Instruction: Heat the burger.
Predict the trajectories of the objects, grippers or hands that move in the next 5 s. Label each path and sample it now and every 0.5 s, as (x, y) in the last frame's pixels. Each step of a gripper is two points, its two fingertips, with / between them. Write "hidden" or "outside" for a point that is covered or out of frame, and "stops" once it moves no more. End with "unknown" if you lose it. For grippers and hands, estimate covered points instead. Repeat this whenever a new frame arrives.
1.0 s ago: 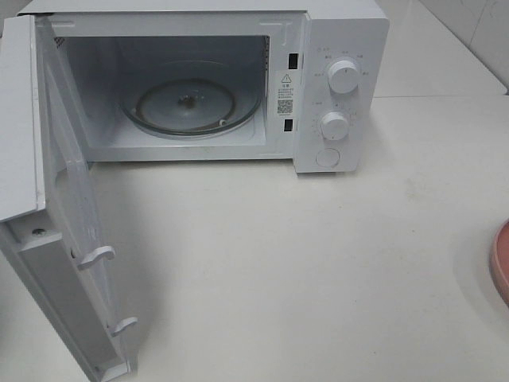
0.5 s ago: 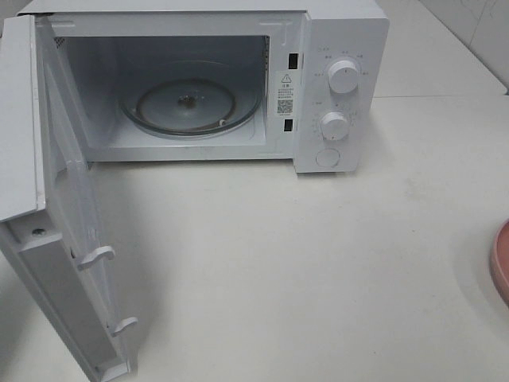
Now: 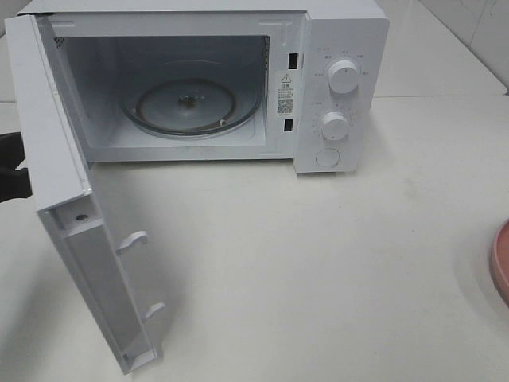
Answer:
white microwave door: (78, 183) (130, 142) (168, 102) (168, 103) (169, 99) stops
left gripper: (41, 180)/(32, 143) (115, 156)/(105, 120) (187, 123)/(174, 88) (227, 103)/(210, 73) (266, 89)/(250, 60) (283, 86)/(268, 54) (274, 90)/(257, 58) (252, 139)/(228, 118) (183, 218)/(176, 212) (90, 168)/(84, 164) outside

